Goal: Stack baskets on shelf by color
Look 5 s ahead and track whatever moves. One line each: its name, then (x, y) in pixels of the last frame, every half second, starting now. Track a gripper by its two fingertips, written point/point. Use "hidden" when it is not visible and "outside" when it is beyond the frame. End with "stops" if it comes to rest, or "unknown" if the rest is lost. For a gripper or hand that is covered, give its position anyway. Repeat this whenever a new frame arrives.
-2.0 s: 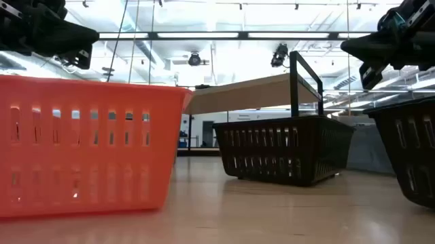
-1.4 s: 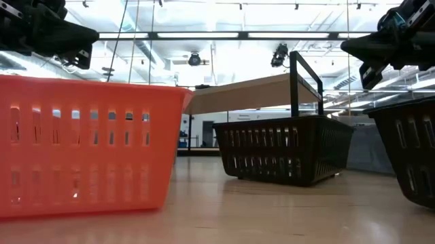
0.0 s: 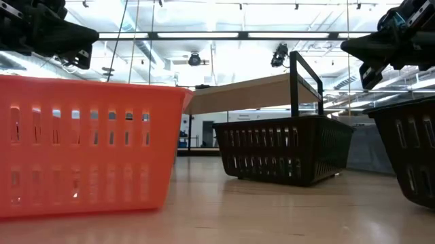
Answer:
robot's left gripper: (99, 38)/(97, 36) (99, 38)/(97, 36) (99, 38)/(97, 36) (99, 38)/(97, 36) (99, 38)/(97, 36) (100, 24)/(98, 21) (100, 16)/(97, 13) outside (119, 6)/(118, 3) stops
robot's right gripper: (341, 47)/(340, 48) (341, 47)/(340, 48) (341, 47)/(340, 48) (341, 47)/(340, 48) (341, 47)/(340, 47) (342, 28)/(342, 29) (344, 20)/(343, 20) outside/(335, 4) outside/(289, 2) (272, 14)/(269, 23) (295, 98)/(293, 102)

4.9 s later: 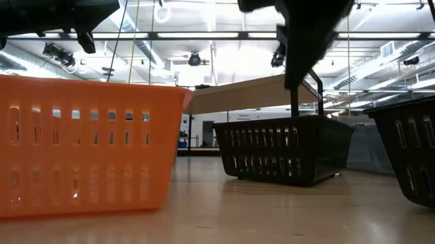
black slotted basket: (284, 150) (284, 150) (280, 149) (269, 146) (257, 133) (253, 103) (249, 73) (252, 65) (267, 68) (276, 70) (279, 71)
robot's right gripper: (292, 85)/(291, 91) (275, 91)/(273, 104) (273, 139)/(276, 147) (267, 153)/(269, 153) (280, 117)/(280, 118) outside (247, 15)/(248, 16) (252, 58)/(253, 58) (267, 63)/(268, 64) (293, 66)/(295, 66) (285, 66)/(286, 67)

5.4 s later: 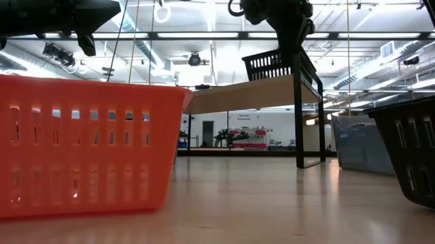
red slotted basket: (85, 145) (85, 145) (85, 145) (85, 145) (83, 145) (82, 146) (82, 146) (84, 146) (84, 143) (85, 40) (169, 15)
robot's left gripper: (120, 8)/(118, 5) (120, 8)/(118, 5) (120, 9)/(119, 5) (121, 12)/(120, 9) (122, 15)/(121, 12) stops
robot's right gripper: (286, 65)/(287, 65) (270, 36)/(274, 40) outside outside outside (134, 71)/(131, 86) (129, 75)/(128, 87) (123, 112)/(128, 122) (132, 133)/(133, 133) outside outside

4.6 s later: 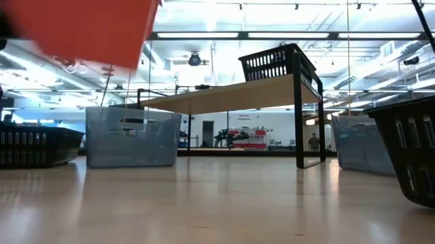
red slotted basket: (85, 15) (190, 15) (217, 67) (219, 75) stops
robot's left gripper: (122, 17)/(121, 14) (122, 16)/(121, 13) (122, 16)/(121, 13) (122, 16)/(121, 13) (122, 16)/(121, 13) (122, 16)/(121, 13) (122, 17)/(121, 13) (122, 17)/(121, 14) (122, 17)/(121, 13) outside (157, 2)/outside
robot's right gripper: outside outside (217, 53)/(218, 53) (226, 74)/(227, 74) (222, 69)/(222, 70) (220, 70)/(221, 70) (215, 61)/(218, 64) (204, 36)/(208, 42) outside (190, 43)/(187, 49) outside/(234, 1)

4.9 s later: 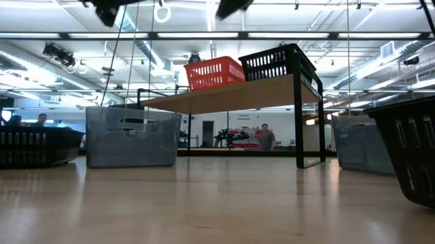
translucent gray bin: (133, 137) (133, 137) (133, 137) (133, 137) (131, 137) (115, 86) (134, 29) (148, 25) (159, 34) (169, 46) (175, 68)
robot's left gripper: outside (140, 44)/(140, 41) (153, 89)/(155, 80) (141, 135)/(144, 139) (130, 146)/(130, 147) (95, 97)/(95, 97) (99, 12)/(99, 12) outside (137, 30)/(137, 30) (142, 45)/(142, 45) (152, 67)/(152, 67)
robot's right gripper: (224, 6)/(219, 17) outside outside outside outside outside outside outside outside outside outside

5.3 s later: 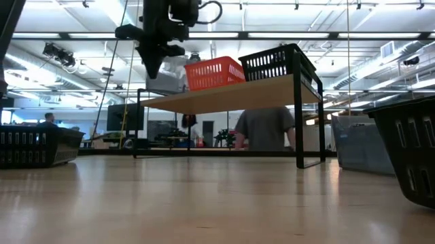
robot's left gripper: (153, 76)/(153, 76) (148, 78)/(145, 77) (151, 65)/(147, 65) (166, 25)/(165, 24) outside (92, 1)/outside (41, 76)/(30, 78) (33, 125)/(20, 126) (29, 134)/(15, 131) (35, 117)/(22, 109) (38, 145)/(26, 141)

